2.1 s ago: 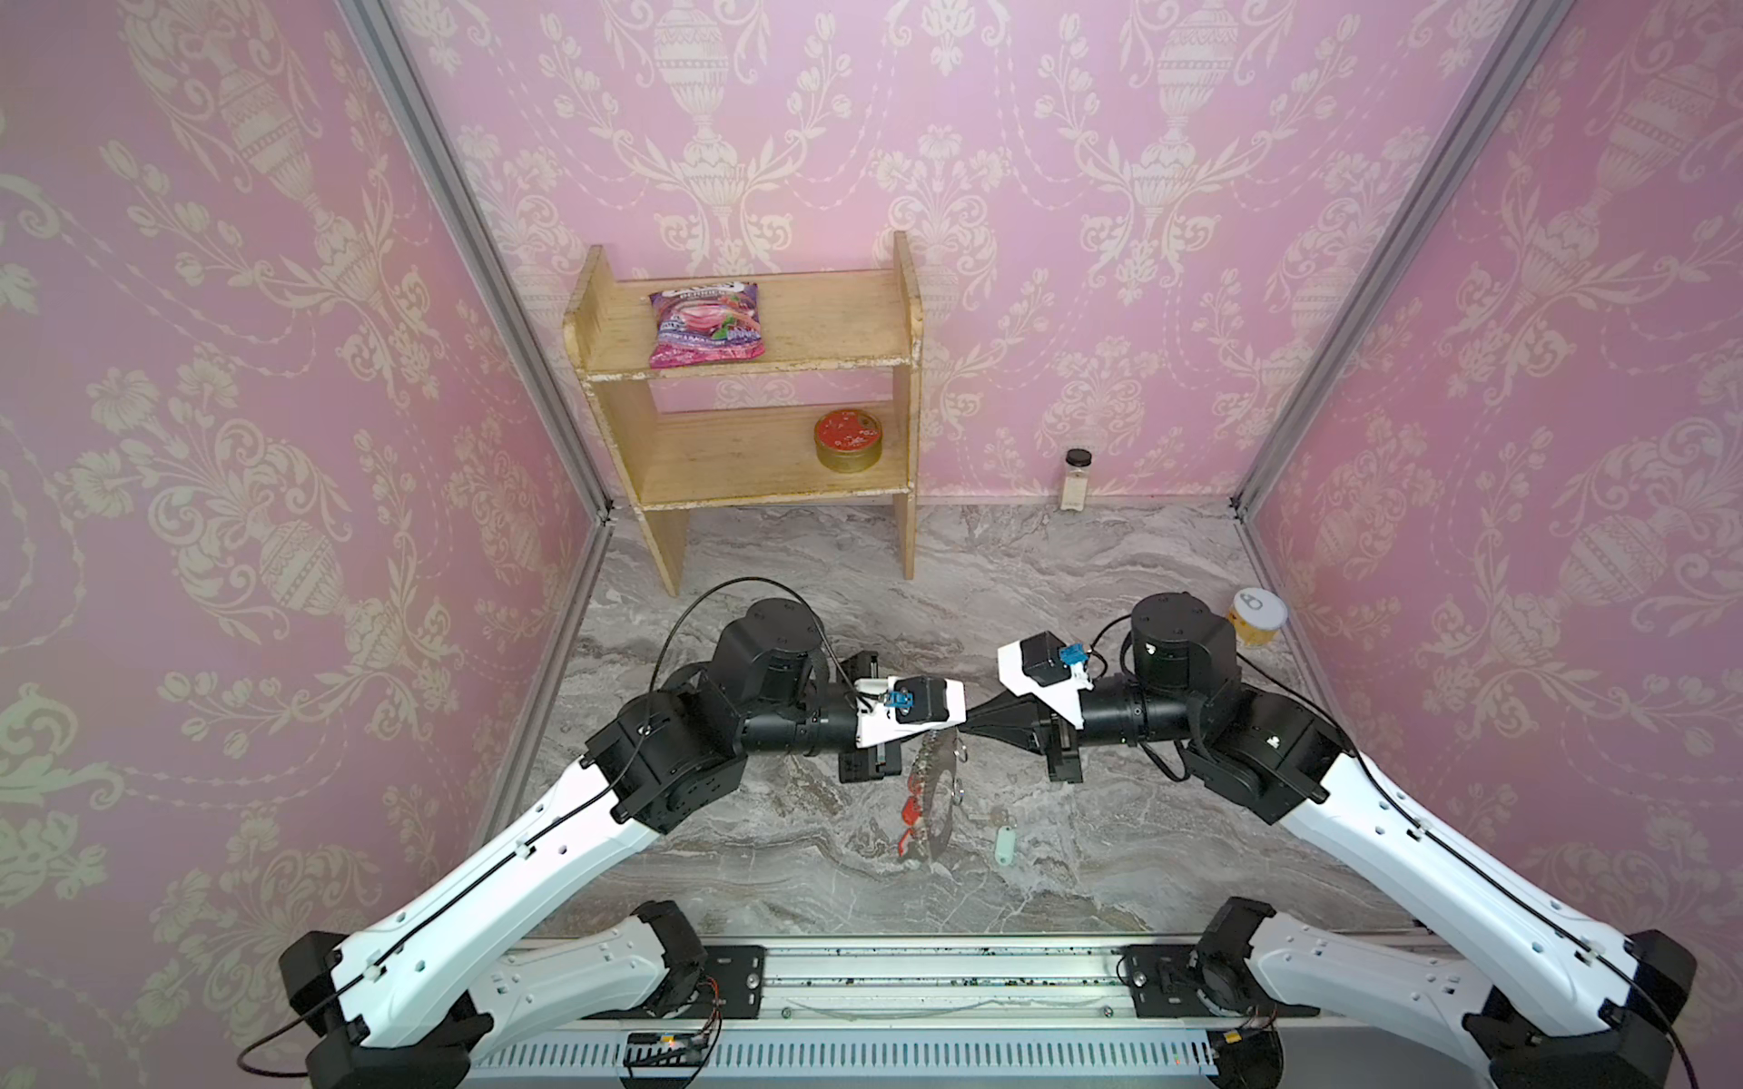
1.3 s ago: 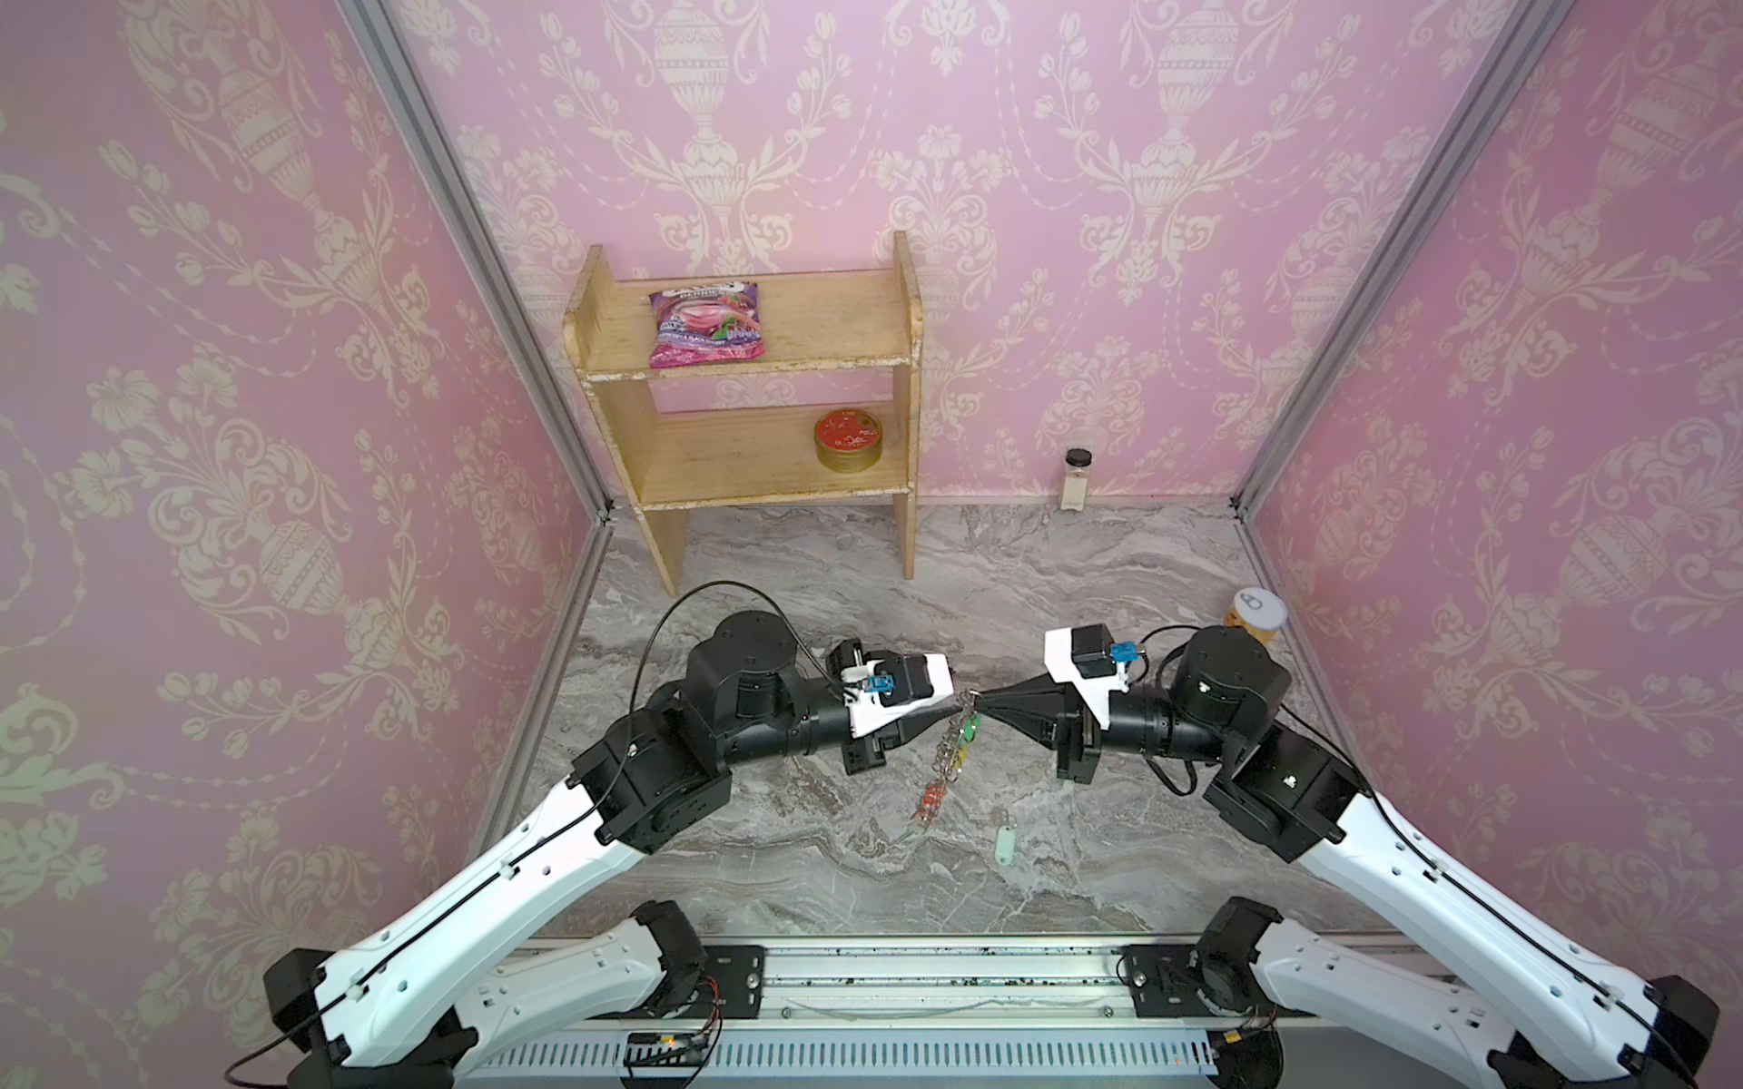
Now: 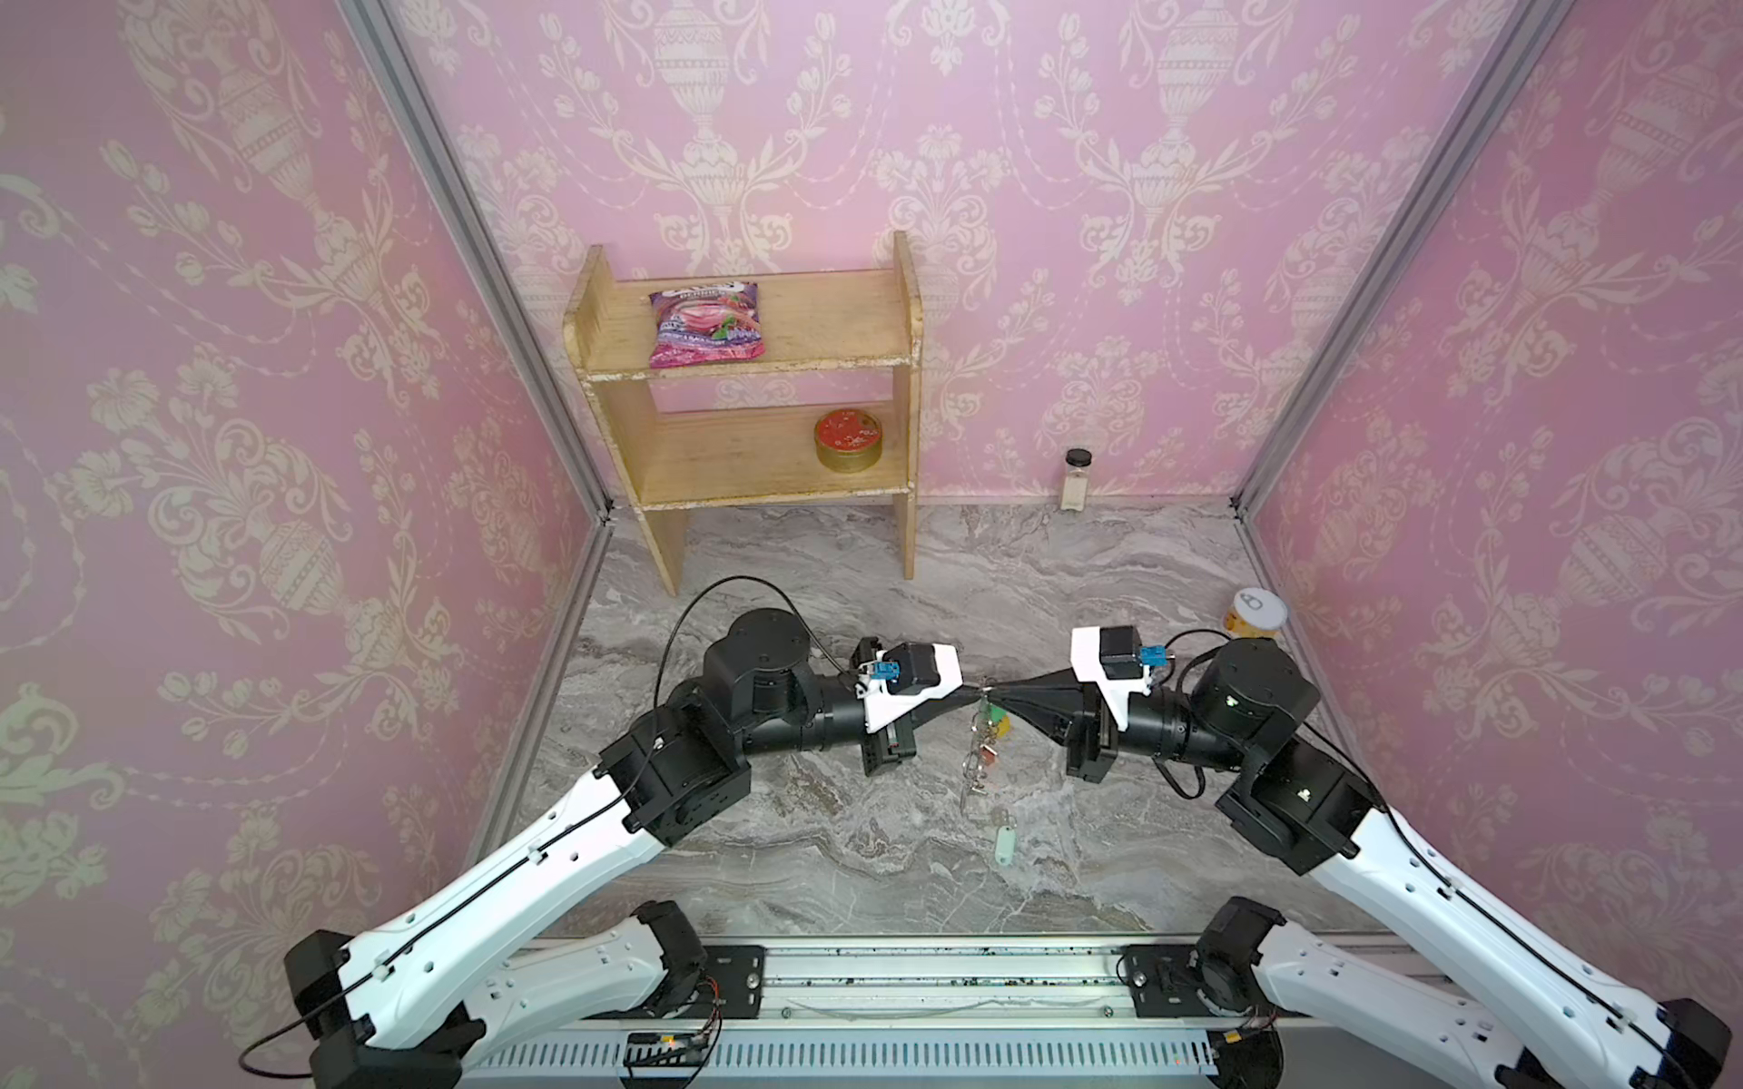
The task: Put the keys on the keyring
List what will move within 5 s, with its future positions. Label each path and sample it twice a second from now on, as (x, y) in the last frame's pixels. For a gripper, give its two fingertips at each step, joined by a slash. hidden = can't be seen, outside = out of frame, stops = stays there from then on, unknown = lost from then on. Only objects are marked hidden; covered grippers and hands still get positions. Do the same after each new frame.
metal keyring with coloured tags: (980, 746) (972, 760) (978, 775) (972, 772) (972, 779) (956, 773) (928, 764) (908, 761) (922, 766) (924, 766) (914, 755)
key with bright green tag: (994, 713) (989, 732) hidden hidden (994, 754) hidden hidden hidden hidden hidden hidden
key with pale mint tag: (1005, 841) (1005, 841) (1005, 841) (1005, 841) (1005, 841) (1005, 841) (1005, 841) (1005, 841) (1005, 841) (1008, 833) (1024, 794)
robot's left gripper: (977, 695)/(977, 696) (973, 697)/(974, 699) (977, 711)/(977, 712) (973, 713)/(973, 714) (969, 712)/(969, 713) (949, 696)/(949, 697) (921, 698)/(922, 699) (905, 702)/(905, 703) stops
robot's right gripper: (989, 693)/(989, 693) (987, 713)/(991, 691) (1000, 729)/(1006, 691) (990, 744)/(992, 714) (992, 743)/(997, 705) (1008, 756)/(1029, 727) (1015, 821)/(1044, 813) (1015, 809)/(1032, 811) (1006, 814)/(1021, 817) stops

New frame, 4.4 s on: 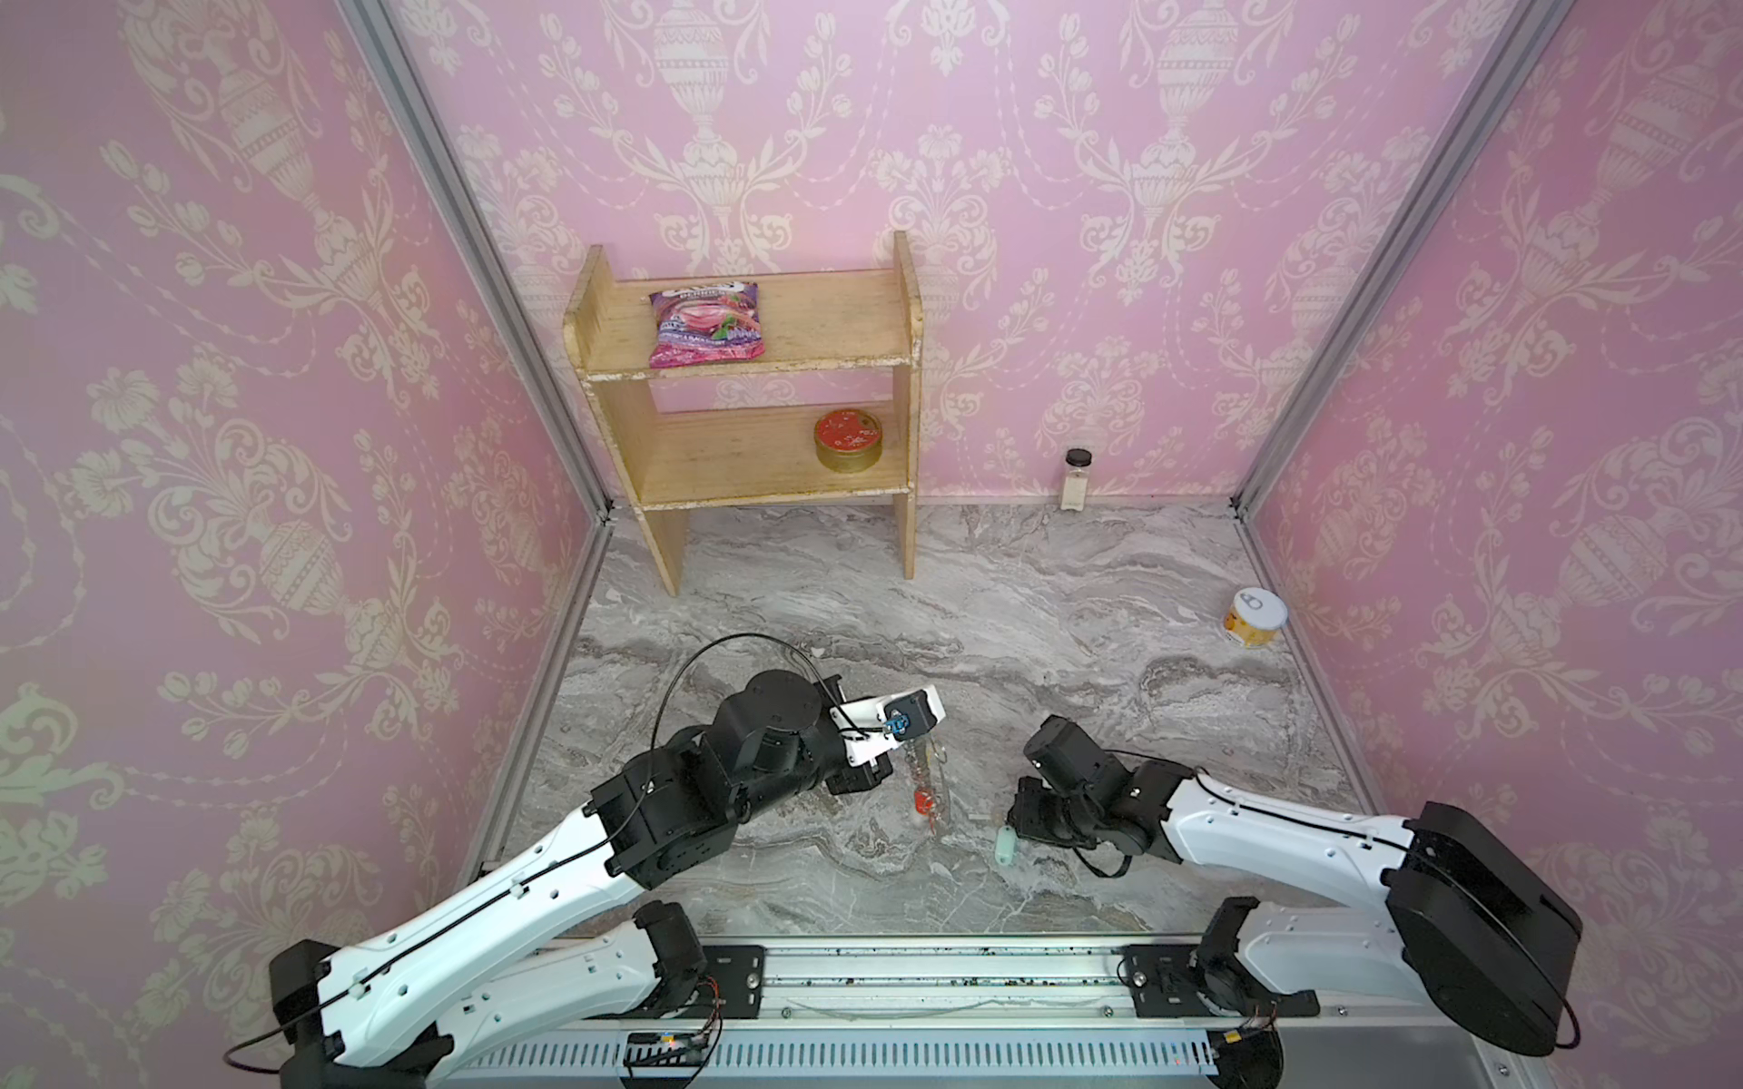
metal keyring with coloured tags: (926, 768) (916, 758) (906, 747) (923, 756) (959, 777) (974, 782) stops
key with pale mint tag: (1005, 841) (1021, 802) (1037, 762) (1040, 744) (1035, 742) (1027, 738) (1017, 735) stops
robot's left gripper: (906, 699)/(907, 700) (905, 698)/(905, 699) (906, 698)/(906, 699) (934, 681)/(935, 682) (970, 702)/(970, 703) (985, 718)/(985, 719) (984, 701)/(984, 702) stops
robot's right gripper: (1009, 817)/(1019, 819) (1011, 820)/(1011, 820) (1010, 752)/(1010, 752) (1025, 735)/(1025, 735) (1041, 719)/(1041, 719) (1027, 719)/(1027, 719) stops

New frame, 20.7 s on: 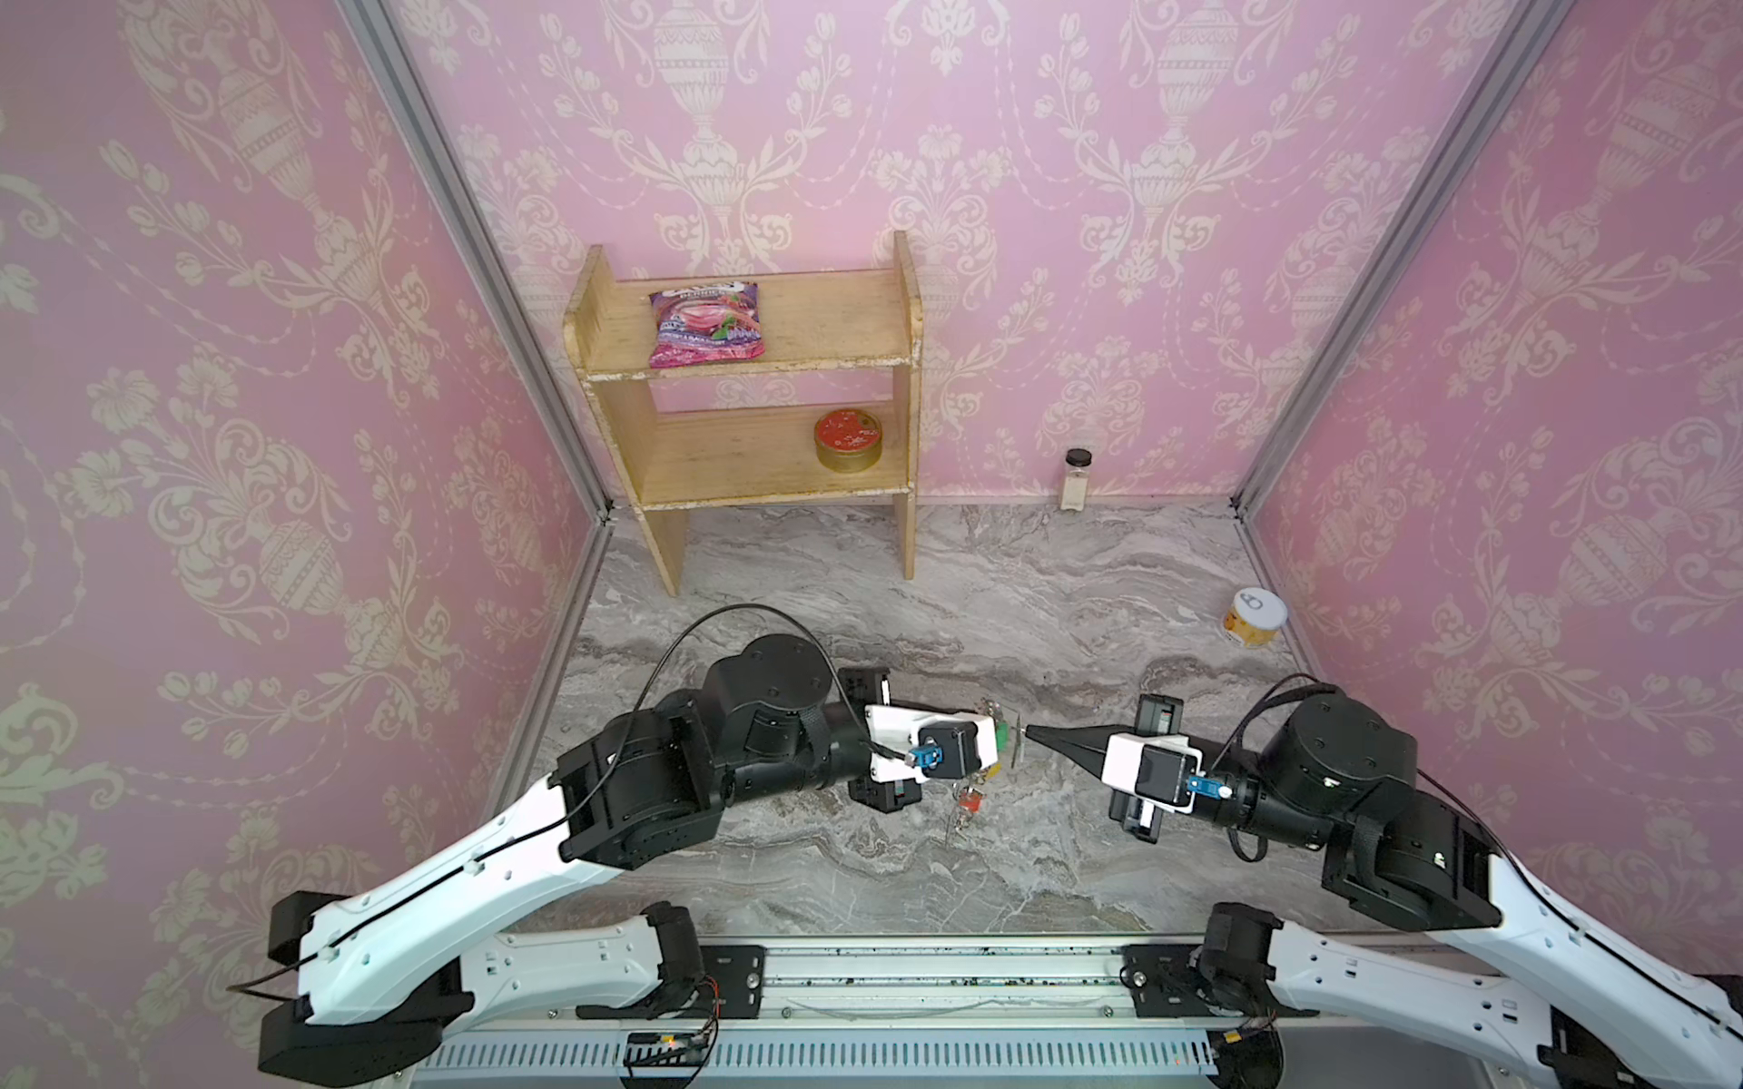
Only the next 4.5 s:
key with bright green tag: (1002, 738) (982, 745) (970, 721) stops

